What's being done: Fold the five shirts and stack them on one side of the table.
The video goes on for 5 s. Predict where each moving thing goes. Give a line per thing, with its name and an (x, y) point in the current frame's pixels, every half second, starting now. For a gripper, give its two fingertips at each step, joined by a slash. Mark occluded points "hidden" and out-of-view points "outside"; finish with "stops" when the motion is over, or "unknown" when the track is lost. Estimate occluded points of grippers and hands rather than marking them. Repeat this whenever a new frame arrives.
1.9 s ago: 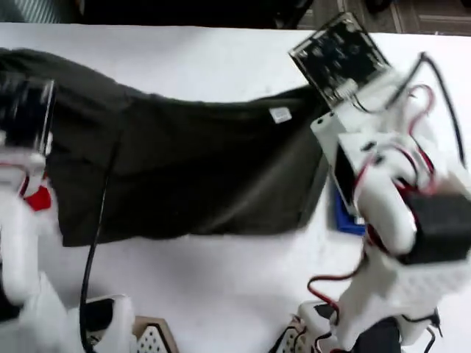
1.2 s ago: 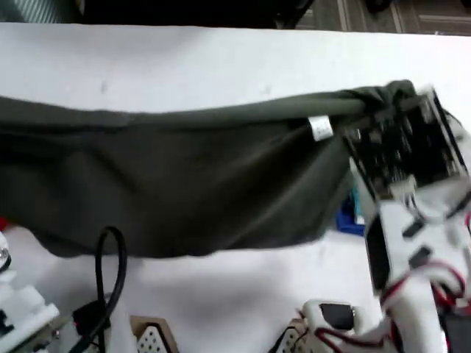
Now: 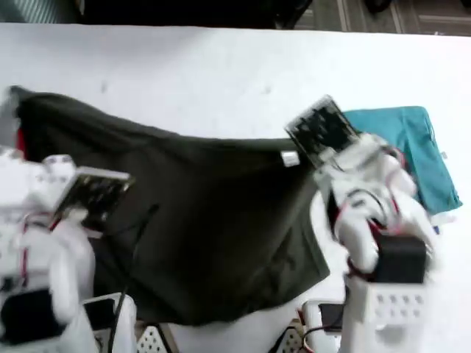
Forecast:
dark olive T-shirt: (184, 213) (194, 187) (196, 157) (199, 161) (201, 180) (203, 196) (206, 202) stops
left gripper: (18, 118)/(26, 116) (64, 80)/(71, 82) (86, 49)/(93, 52) (99, 71)/(106, 74) (106, 139)/(113, 142) (112, 200)/(119, 204) (113, 231)/(119, 234) (105, 234)/(115, 238) (85, 207)/(108, 215) (76, 171)/(103, 177) (85, 166)/(110, 171)
right gripper: (321, 159)/(329, 154) (304, 118)/(311, 114) (295, 67)/(302, 64) (294, 66)/(301, 63) (306, 115)/(313, 112) (317, 161)/(324, 158) (324, 190)/(331, 187) (326, 198)/(334, 193) (318, 192)/(334, 183) (307, 168)/(325, 159) (298, 152)/(314, 143)

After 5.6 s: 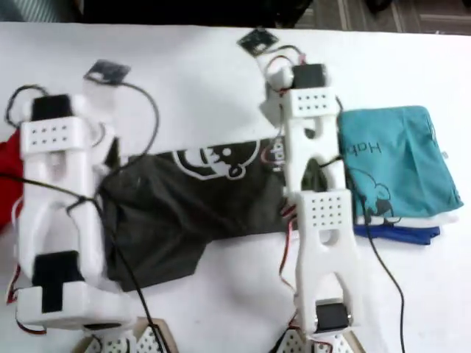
dark olive T-shirt: (209, 202) (209, 201) (210, 201) (210, 200) (211, 199) (211, 199) (210, 197) (215, 192) stops
left gripper: (96, 160)/(118, 163) (68, 145)/(89, 146) (40, 130)/(60, 130) (18, 118)/(37, 116) outside outside outside outside outside outside outside
right gripper: (288, 132)/(302, 125) (270, 146)/(286, 137) (253, 159)/(270, 148) (229, 179)/(246, 167) (179, 228)/(189, 213) (130, 277)/(132, 259) (125, 239)/(128, 232) (135, 198)/(139, 191) (140, 187)/(147, 177) (127, 198)/(133, 188) (128, 190)/(135, 180)

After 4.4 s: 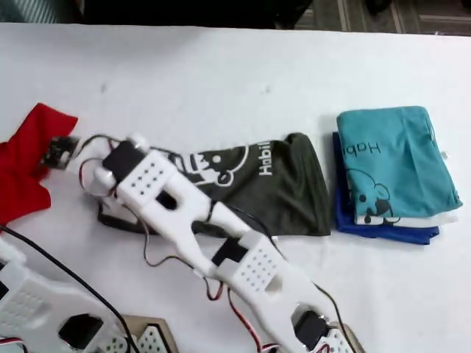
dark olive T-shirt: (216, 191) (216, 191) (216, 191) (216, 191) (216, 191) (216, 191) (216, 191) (216, 191) (216, 191) (216, 191) (185, 194)
right gripper: (127, 200)/(133, 190) (128, 192)/(134, 182) (129, 184)/(135, 174) (168, 184)/(175, 175) (168, 184)/(176, 175) (175, 184)/(185, 174) (274, 153)/(292, 142) (294, 172)/(322, 160) (301, 183)/(323, 175) (309, 182)/(316, 179) (228, 185)/(235, 179)

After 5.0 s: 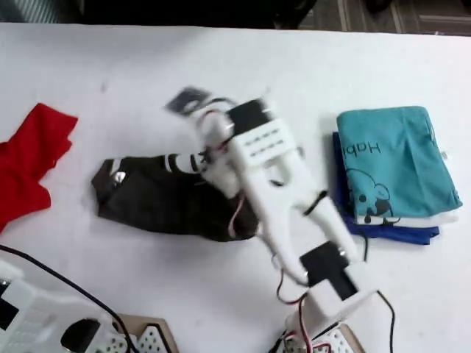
dark olive T-shirt: (185, 194) (162, 195) (154, 194) (153, 193) (153, 197) (152, 203) stops
right gripper: (228, 185)/(235, 179) (149, 193)/(154, 186) (129, 180)/(138, 169) (148, 182)/(158, 170) (150, 191)/(158, 180) (125, 199)/(131, 189) (131, 202)/(137, 193) (115, 207)/(121, 198) (98, 239)/(103, 230) (99, 237)/(104, 228) (104, 190)/(110, 182)

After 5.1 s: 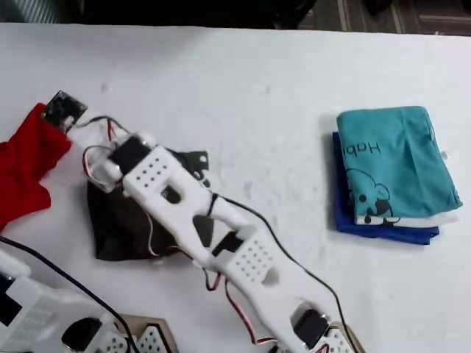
dark olive T-shirt: (150, 206) (150, 206) (150, 206) (151, 205) (152, 204) (151, 204) (150, 204) (165, 207) (208, 211) (218, 192) (218, 193)
right gripper: (105, 178)/(111, 170) (136, 167)/(143, 160) (167, 156)/(174, 150) (178, 163)/(188, 156) (190, 171)/(202, 162) (188, 199)/(206, 184) (178, 213)/(199, 196) (201, 210)/(207, 204) (250, 195)/(256, 189) (246, 163)/(253, 153) (207, 203)/(218, 189)

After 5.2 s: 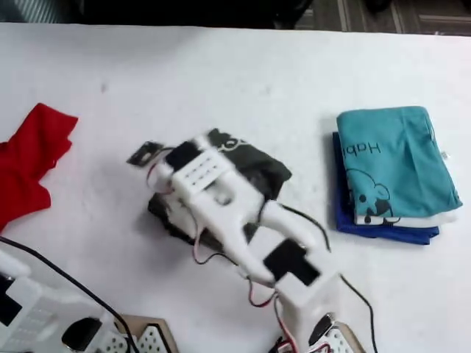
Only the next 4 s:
dark olive T-shirt: (218, 193) (213, 194) (213, 194) (213, 194) (213, 194) (213, 194) (213, 192) (214, 185) (285, 155)
right gripper: (188, 228)/(199, 215) (157, 222)/(166, 211) (177, 212)/(189, 206) (197, 202)/(212, 201) (210, 193)/(237, 199) (206, 188)/(237, 196) (214, 174)/(233, 180) (222, 164)/(230, 165) (288, 134)/(297, 131)

